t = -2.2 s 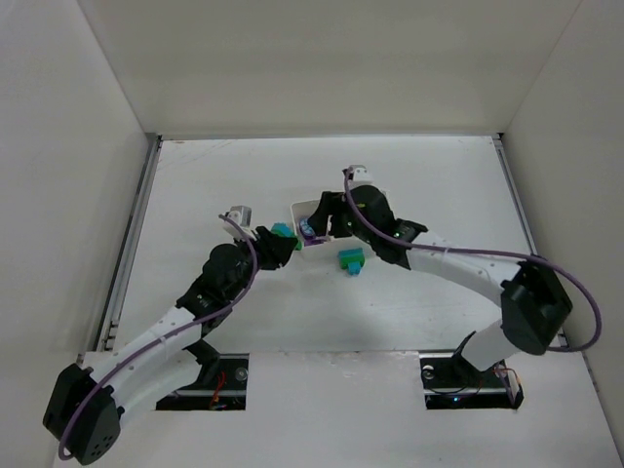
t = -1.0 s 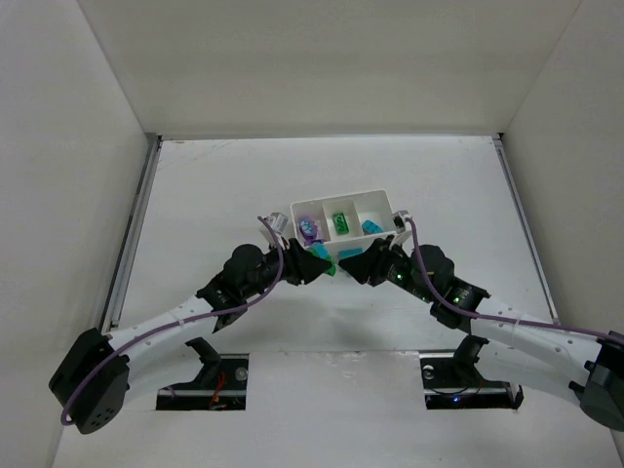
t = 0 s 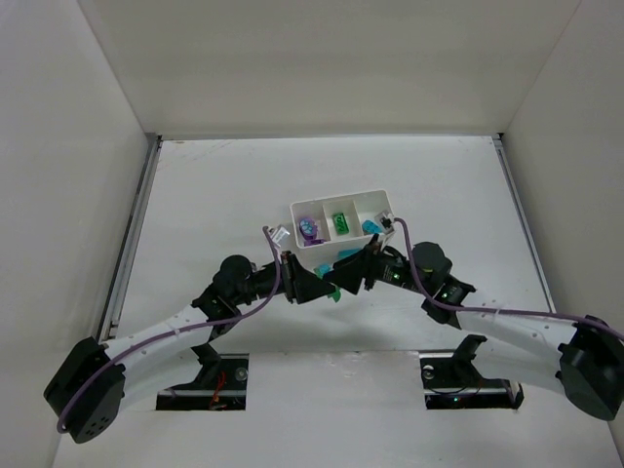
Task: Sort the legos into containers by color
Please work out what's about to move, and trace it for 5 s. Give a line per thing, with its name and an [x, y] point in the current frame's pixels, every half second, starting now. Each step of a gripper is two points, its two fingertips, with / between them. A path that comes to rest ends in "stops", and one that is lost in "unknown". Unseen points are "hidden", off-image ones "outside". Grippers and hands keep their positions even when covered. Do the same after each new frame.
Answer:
small teal lego brick: [325, 271] [326, 274] [326, 275] [334, 268] [343, 245] [360, 228] [374, 223] stops
green lego brick: [332, 290] [333, 291] [333, 291] [332, 288] [326, 275] [321, 259] [319, 249] [318, 248] [317, 247] stops
flat green lego plate: [328, 287] [328, 290] [328, 290] [327, 288] [321, 276] [315, 260] [314, 251] [312, 250] [310, 248] [305, 240] [306, 241]
robot's left gripper: [331, 283]/[334, 287] [332, 288]/[335, 292] [332, 287]/[334, 291] [332, 286]/[334, 289] [326, 282]/[329, 284] [316, 252]/[322, 252] [315, 247]/[321, 248] [314, 247]/[320, 247] [312, 245]/[318, 245] [307, 238]/[313, 238] [311, 236]/[315, 235]
robot's right gripper: [324, 275]/[332, 265] [320, 274]/[323, 268] [321, 272]/[324, 266] [323, 270]/[325, 265] [338, 246]/[340, 244] [360, 200]/[370, 202] [372, 212]/[383, 215] [372, 211]/[386, 214] [361, 209]/[384, 213] [343, 250]/[351, 248] [325, 261]/[334, 253]

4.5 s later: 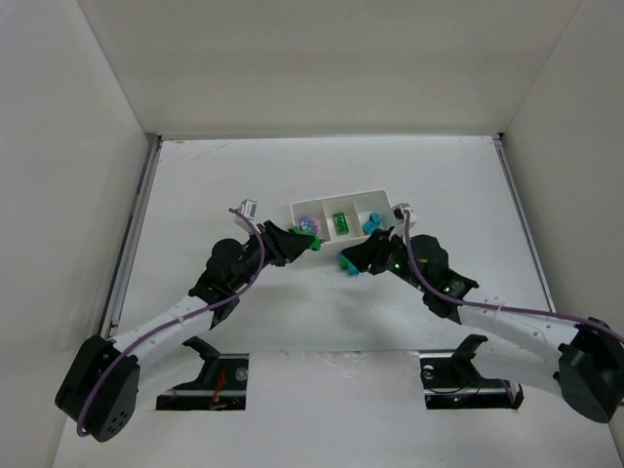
green lego brick: [313, 241] [316, 244] [318, 246] [321, 249] [321, 249] [322, 247] [322, 247] [323, 248] [336, 235] [342, 211] [338, 213]
flat green lego plate: [304, 240] [306, 241] [308, 244] [311, 247] [311, 248] [310, 245] [309, 244] [308, 244] [307, 250] [306, 258] [307, 256]
robot's left gripper: [307, 238]/[312, 237] [312, 237]/[316, 235] [316, 244]/[318, 242] [318, 248]/[320, 247] [319, 248]/[321, 246] [316, 245]/[319, 243] [313, 242]/[317, 239] [313, 238]/[316, 236] [309, 242]/[312, 240] [300, 248]/[304, 247] [302, 250]/[307, 249]
robot's right gripper: [341, 250]/[351, 248] [324, 260]/[333, 253] [321, 253]/[324, 250] [323, 248]/[323, 248] [321, 251]/[321, 252] [323, 249]/[323, 250] [324, 250]/[324, 251] [326, 249]/[326, 250] [341, 237]/[341, 238] [341, 213]/[346, 214] [341, 216]/[355, 218]

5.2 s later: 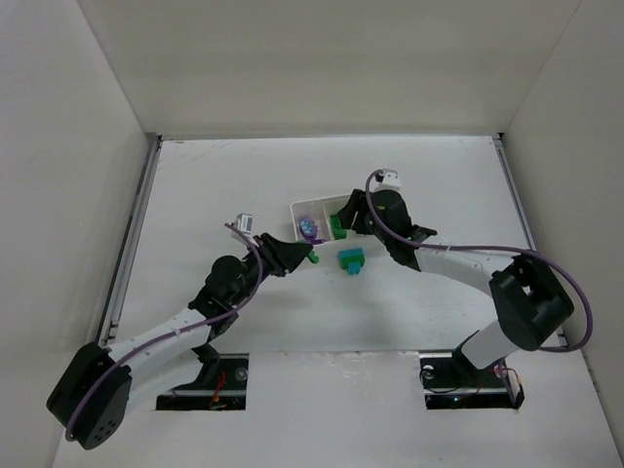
flat green lego plate: [309, 254] [329, 229] [340, 226] hidden [336, 223] stops
small teal lego brick: [354, 268] [354, 268] [354, 268] [354, 268] hidden hidden hidden hidden hidden hidden [340, 274]
small green lego brick: [358, 259] [358, 259] [358, 259] [358, 259] hidden hidden hidden [333, 280] [331, 279] hidden [310, 265]
small green lego brick: [345, 261] [345, 261] [345, 261] [345, 261] [346, 261] [348, 261] [336, 273] [324, 285] [323, 285] hidden [301, 271]
long teal lego brick: [350, 254] [350, 254] [350, 254] [350, 254] [350, 253] [351, 253] [340, 263] [327, 274] [323, 274] [320, 272] [307, 263]
robot's left gripper: [304, 245]/[310, 244] [327, 215]/[335, 215] [335, 211]/[346, 212] [335, 210]/[353, 213] [316, 231]/[333, 234] [296, 269]/[314, 270] [306, 277]/[323, 274] [307, 277]/[324, 273] [311, 280]/[327, 276] [319, 274]/[327, 271] [307, 264]/[314, 261]
robot's right gripper: [339, 213]/[358, 215] [376, 234]/[384, 235] [355, 266]/[377, 266] [350, 274]/[373, 272] [345, 270]/[363, 268] [350, 267]/[361, 266] [338, 277]/[349, 274] [325, 291]/[335, 287] [321, 291]/[331, 287] [318, 291]/[328, 287] [328, 282]/[337, 278]

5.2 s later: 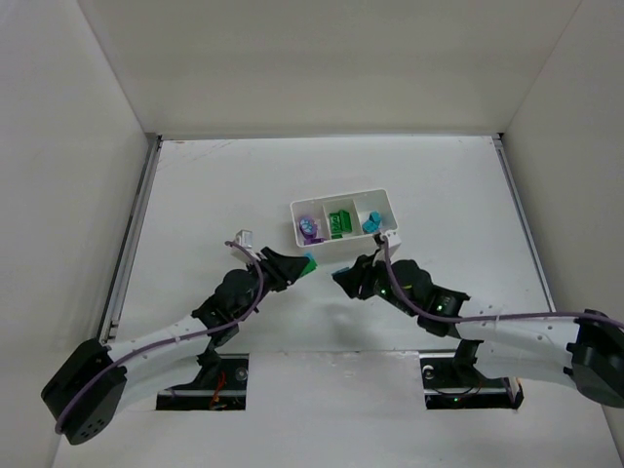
small teal lego brick: [340, 274] [366, 231] [370, 224] [371, 222] [367, 219] [366, 213] hidden [366, 213] stops
small green lego brick: [301, 271] [297, 273] [297, 273] [297, 271] [296, 268] [297, 265] [301, 260] [296, 263] [294, 264] [293, 265] [289, 263]
long teal lego brick: [303, 260] [298, 262] [298, 262] [298, 260] [296, 257] [297, 254] [301, 248] [297, 251] [295, 251] stops
robot's left gripper: [299, 260]/[306, 258] [293, 262]/[301, 260] [293, 263]/[301, 261] [291, 260]/[299, 258] [290, 257]/[298, 255] [292, 254]/[299, 252] [297, 246]/[304, 244] [295, 249]/[299, 247] [295, 248]/[298, 246] [294, 249]/[297, 246] [286, 243]/[289, 241]
robot's right gripper: [335, 274]/[344, 271] [364, 225]/[374, 226] [370, 212]/[381, 215] [372, 211]/[384, 214] [372, 211]/[384, 214] [368, 210]/[388, 215] [351, 212]/[372, 214] [314, 246]/[325, 246] [303, 254]/[307, 256] [302, 254]/[303, 256] [315, 258]/[316, 260]

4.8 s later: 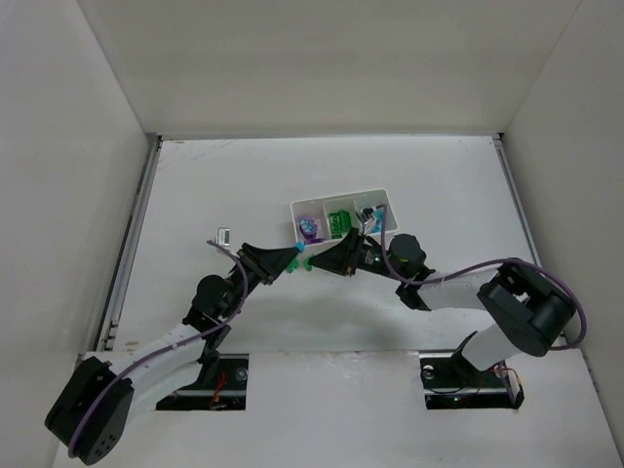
small green lego brick: [308, 264] [328, 241] [334, 214] stops
small green lego brick: [292, 265] [285, 258] [286, 259] [288, 259] [290, 256] [295, 262] [296, 263] [305, 267] [333, 235] [337, 230] [337, 230]
long teal lego brick: [294, 251] [286, 243] [287, 244] [289, 245] [292, 243] [298, 246] [299, 247] [292, 244] [292, 244] [295, 246] [302, 230]
robot's left gripper: [294, 249]/[296, 247] [285, 242]/[288, 240] [286, 244]/[289, 242] [288, 244]/[291, 242] [291, 242]/[293, 239] [297, 246]/[298, 242] [298, 246]/[299, 242] [293, 244]/[294, 240] [290, 243]/[292, 239] [293, 247]/[296, 243] [298, 235]/[303, 231]
robot's right gripper: [310, 259]/[311, 261] [329, 240]/[330, 243] [339, 208]/[348, 209] [336, 218]/[359, 220] [303, 256]/[314, 254] [293, 260]/[297, 260] [293, 261]/[295, 261] [303, 266]/[305, 267] [332, 234]/[336, 235] [341, 212]/[357, 214] [354, 216]/[376, 218]

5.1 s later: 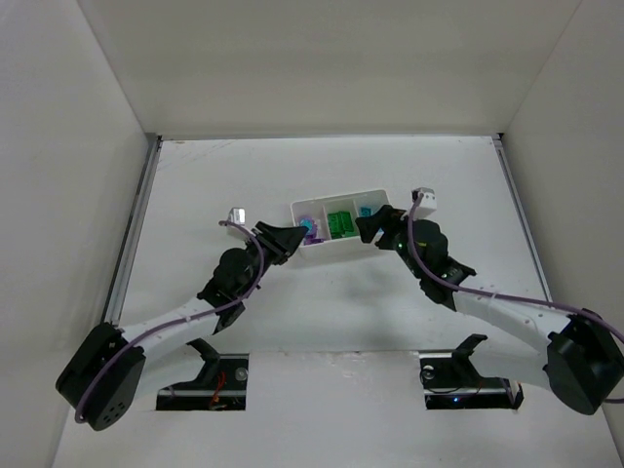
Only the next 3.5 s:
long teal lego brick: [303, 228] [314, 216] [319, 227] stops
robot's left gripper: [300, 230]/[305, 227] [307, 211]/[317, 208] [307, 211]/[320, 209] [303, 207]/[321, 204] [243, 236]/[276, 225] [232, 262]/[264, 247] [232, 263]/[264, 248] unknown
robot's right gripper: [357, 218]/[379, 221] [362, 221]/[383, 225] [360, 219]/[381, 223] [362, 222]/[379, 225] [393, 216]/[403, 220] [419, 215]/[441, 233] [423, 220]/[445, 239] unknown

